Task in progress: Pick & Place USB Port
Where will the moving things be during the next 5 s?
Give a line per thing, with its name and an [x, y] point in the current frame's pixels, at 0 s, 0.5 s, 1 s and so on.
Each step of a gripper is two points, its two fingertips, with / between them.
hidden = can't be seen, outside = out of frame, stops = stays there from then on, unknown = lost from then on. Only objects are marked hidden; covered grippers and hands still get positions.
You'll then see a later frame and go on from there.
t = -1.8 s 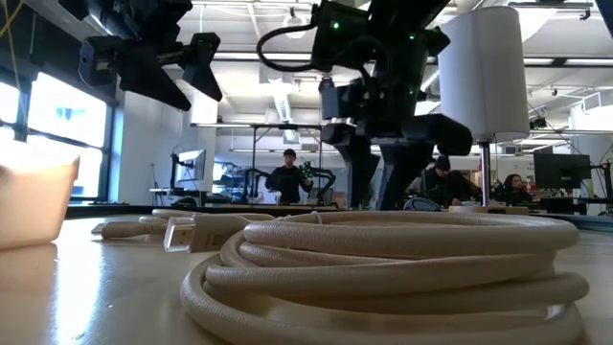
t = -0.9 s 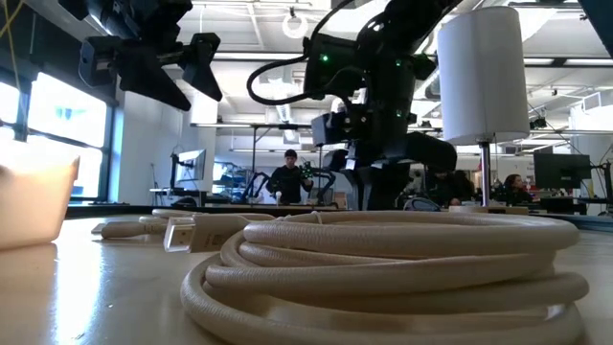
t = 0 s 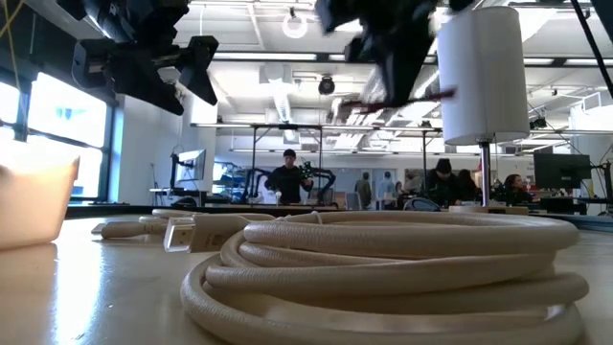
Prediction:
robot's left gripper: [213, 102]/[181, 111] [213, 101]/[181, 109] [223, 89]/[193, 100] [223, 89]/[193, 100] [218, 90]/[185, 99] [217, 91]/[185, 98] [207, 100]/[182, 96] [205, 151]/[185, 146] [220, 180]/[200, 174] [241, 173]/[222, 168] [239, 173]/[221, 165]
robot's right gripper: [398, 111]/[397, 112] outside outside outside outside outside outside [431, 2]/[426, 8] [426, 52]/[423, 49] [431, 87]/[426, 78] [441, 104]/[433, 93]

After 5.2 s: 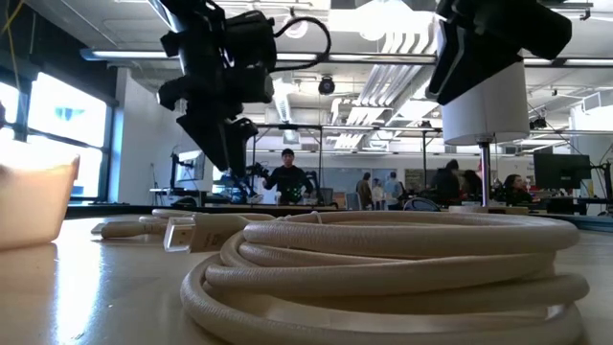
coiled white cable: [190, 223] [190, 223] [179, 222] [180, 204] [176, 110] hidden hidden hidden hidden hidden hidden
robot's left gripper: [239, 176]/[222, 170] [214, 226]/[195, 223] [205, 239]/[198, 236] [212, 225]/[210, 224] [221, 148]/[219, 145] [203, 10]/[199, 5] outside outside outside outside outside
robot's right gripper: [439, 103]/[431, 93] [429, 99]/[421, 91] [435, 99]/[424, 92] [443, 94]/[430, 87] [448, 89]/[434, 82] [447, 87]/[434, 79] [445, 85]/[432, 78] [450, 83]/[434, 80] [476, 51]/[450, 57] [507, 16]/[466, 39] outside/[459, 29]

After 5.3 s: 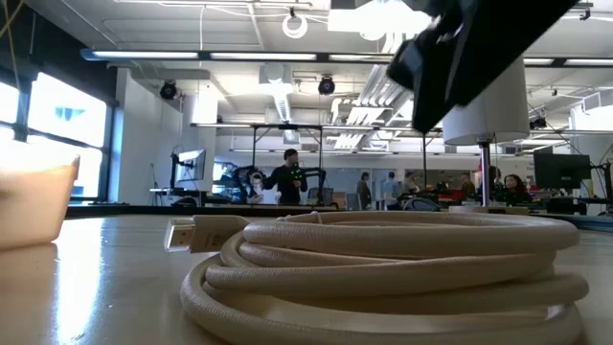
coiled white braided cable: [383, 280] [383, 280] [345, 292] [374, 282] [332, 115] hidden hidden hidden hidden hidden hidden
robot's right gripper: [455, 91]/[421, 122] [410, 212]/[382, 221] [377, 317]/[350, 309] [321, 275]/[315, 274] [285, 123]/[281, 121] outside outside outside outside outside outside

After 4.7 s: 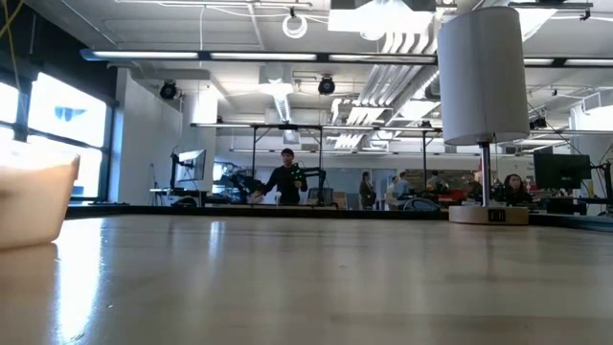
coiled white braided cable: hidden hidden hidden hidden hidden hidden hidden [59, 40] [39, 79] [14, 128] [14, 138]

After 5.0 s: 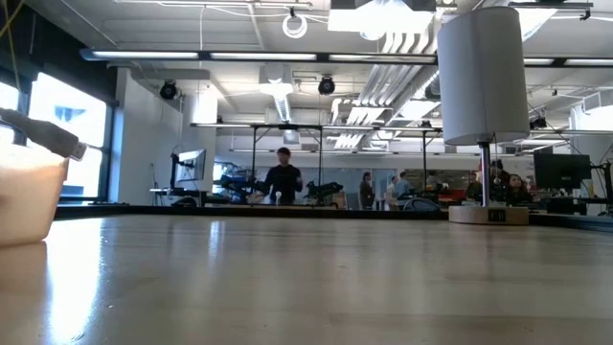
robot's left gripper: outside outside outside outside outside outside outside outside [356, 11]/[356, 11] [355, 4]/[355, 4] [354, 10]/[354, 10]
robot's right gripper: outside outside outside outside outside outside outside outside [539, 19]/[539, 19] [567, 37]/[567, 37] outside

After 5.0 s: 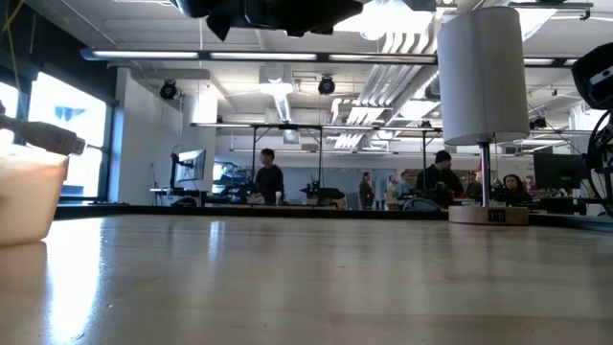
robot's left gripper: [354, 10]/[354, 10] [354, 6]/[354, 6] [354, 1]/[354, 1] [306, 9]/[306, 9] [213, 26]/[213, 26] [137, 69]/[137, 69] [98, 67]/[98, 67] [69, 29]/[69, 29] [154, 79]/[154, 79] [161, 86]/[161, 86] [158, 96]/[158, 96]
robot's right gripper: outside outside [544, 66]/[544, 66] [492, 102]/[492, 102] [475, 108]/[475, 108] stops

